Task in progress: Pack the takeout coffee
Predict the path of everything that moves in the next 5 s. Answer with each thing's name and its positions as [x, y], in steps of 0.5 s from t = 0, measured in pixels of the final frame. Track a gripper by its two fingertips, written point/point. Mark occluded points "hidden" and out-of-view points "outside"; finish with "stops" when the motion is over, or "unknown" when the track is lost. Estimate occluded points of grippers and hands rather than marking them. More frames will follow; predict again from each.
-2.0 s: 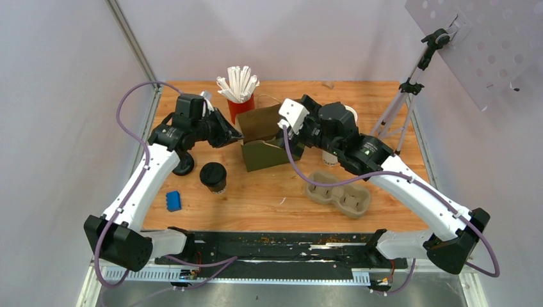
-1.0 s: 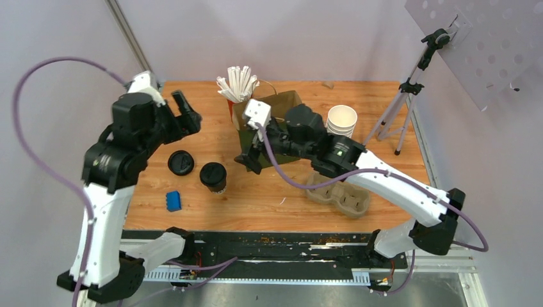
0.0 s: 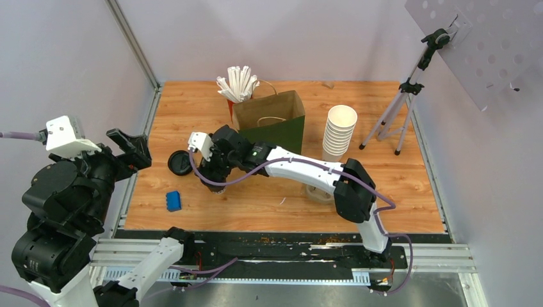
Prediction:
robot's left gripper: [112, 145]/[145, 133] [108, 147]/[143, 137] [108, 146]/[143, 137] [107, 147]/[143, 138] [109, 147]/[144, 138] [109, 147]/[144, 138] [110, 146]/[145, 138] [110, 146]/[145, 138] [114, 147]/[148, 139] [118, 149]/[151, 140] [130, 144]/[162, 135]

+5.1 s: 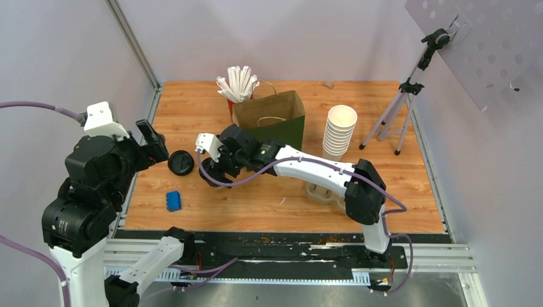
coffee cup with black lid: [213, 174] [213, 174] [213, 174] [213, 174] [213, 174] [213, 174] [220, 174] [242, 174] [270, 158] [274, 116] [279, 95]
robot's left gripper: [130, 144]/[163, 135] [118, 145]/[151, 135] [116, 145]/[149, 135] [116, 145]/[149, 135] [116, 145]/[149, 136] [114, 147]/[148, 137] [120, 147]/[153, 137] [163, 135]/[189, 126] [211, 124]/[227, 117] [228, 121]/[237, 117] [237, 122]/[237, 122]
robot's right gripper: [216, 180]/[224, 158] [206, 174]/[215, 151] [209, 178]/[218, 155] [209, 177]/[218, 156] [208, 176]/[216, 156] [208, 176]/[216, 157] [212, 176]/[220, 157] [239, 182]/[247, 161] [271, 175]/[281, 150] [271, 125]/[291, 102] [274, 100]/[294, 79]

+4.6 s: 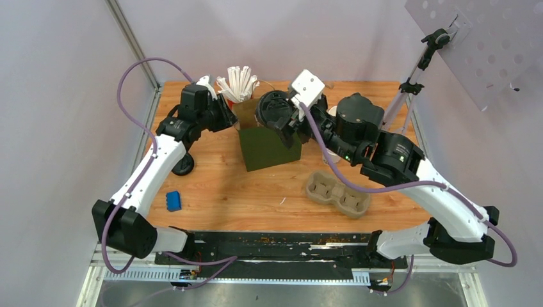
green paper bag: [269, 131] [265, 136] [267, 144] [265, 147] [263, 150] [263, 153] [263, 153] [265, 152] [266, 151] [269, 150] [272, 150]
coffee cup with black lid: [275, 111] [279, 93] [271, 114] [268, 131] [266, 144] [262, 155] [256, 159] [257, 158] [257, 157] [258, 156] hidden
robot's left gripper: [232, 121]/[237, 119] [237, 123]/[237, 123] [241, 130]/[241, 130] [238, 133]/[242, 133] [221, 131]/[235, 130] [223, 141]/[237, 141] [231, 143]/[232, 143] [241, 138]/[241, 138] [241, 144]/[241, 144] stops
robot's right gripper: [270, 121]/[290, 98] [275, 99]/[295, 78] [270, 121]/[284, 98] [269, 144]/[280, 122] [266, 155]/[274, 132] [263, 165]/[269, 141] [259, 169]/[263, 144] [261, 173]/[264, 148] [263, 168]/[267, 144] [261, 164]/[265, 141] [261, 166]/[263, 142]

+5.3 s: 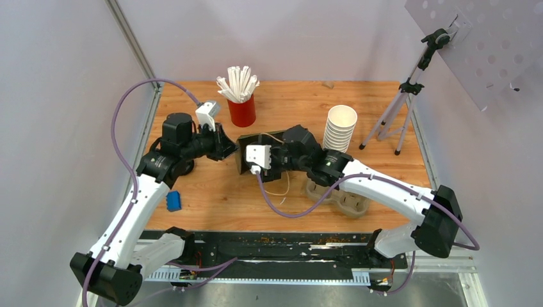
robot's left gripper: [238, 147]/[239, 147] [229, 150]/[238, 152] [224, 153]/[235, 154] [218, 151]/[231, 152] [222, 156]/[230, 157] [229, 155]/[229, 155] [231, 160]/[231, 160] stops
robot's right gripper: [259, 167]/[259, 145] [255, 168]/[255, 145] [245, 161]/[247, 139] [248, 165]/[250, 143] [251, 166]/[252, 144] [256, 169]/[255, 147] [256, 169]/[253, 148] [255, 169]/[251, 149] [257, 171]/[251, 147] [259, 169]/[249, 147] [252, 156]/[249, 144]

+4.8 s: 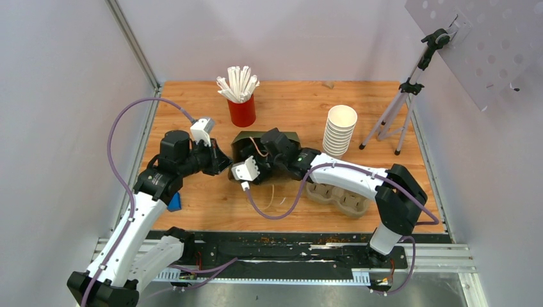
robot's right gripper: [255, 161]/[249, 145] [251, 150]/[249, 144] [250, 149]/[250, 145] [251, 151]/[251, 147] [251, 156]/[251, 145] [249, 157]/[249, 148] [249, 158]/[248, 145] [247, 152]/[246, 143] [246, 149]/[247, 145] [248, 156]/[249, 141] [249, 157]/[248, 139]

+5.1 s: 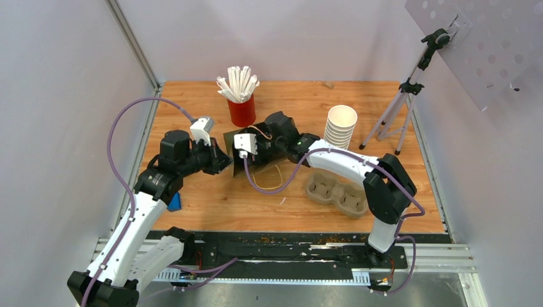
green paper bag: [260, 148] [260, 147] [259, 147] [259, 148] [259, 150] [258, 149] [254, 147] [249, 144] stops
robot's right gripper: [249, 156]/[247, 139] [246, 155]/[245, 140] [245, 151]/[244, 145] [244, 150]/[244, 145] [243, 151]/[243, 147] [242, 150]/[242, 146] [241, 148]/[242, 143] [243, 144]/[245, 137] [240, 147]/[242, 138] [237, 152]/[240, 139] [237, 152]/[238, 145]

